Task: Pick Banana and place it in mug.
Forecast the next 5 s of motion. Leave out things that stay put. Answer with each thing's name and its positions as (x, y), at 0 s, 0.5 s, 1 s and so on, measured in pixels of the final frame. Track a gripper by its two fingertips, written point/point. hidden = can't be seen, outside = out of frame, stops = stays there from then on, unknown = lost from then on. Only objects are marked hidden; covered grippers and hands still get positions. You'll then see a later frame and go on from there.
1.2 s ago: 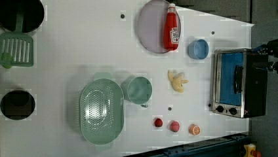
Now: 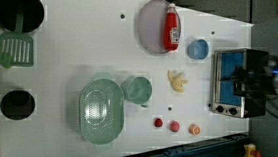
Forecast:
peeled toy banana: (177, 82) (177, 82) (177, 82) (176, 81) (175, 80) (177, 77) (192, 80) (209, 79) (210, 76) (164, 85) (142, 97)
black robot gripper: (222, 80)/(226, 96) (197, 81)/(207, 91) (177, 81)/(190, 88) (171, 81)/(181, 86) (169, 81)/(174, 82) (171, 78)/(174, 80) (186, 81)/(189, 82) (201, 80)/(204, 82) (201, 77)/(204, 79) (157, 86)/(160, 88) (136, 98)/(140, 101)

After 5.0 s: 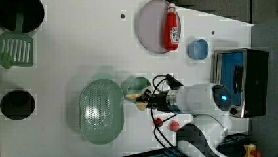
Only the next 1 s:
peeled toy banana: (142, 98) (138, 91) (137, 90)
black robot gripper: (136, 99)/(139, 101) (137, 89)/(150, 102) (149, 83)/(164, 98)

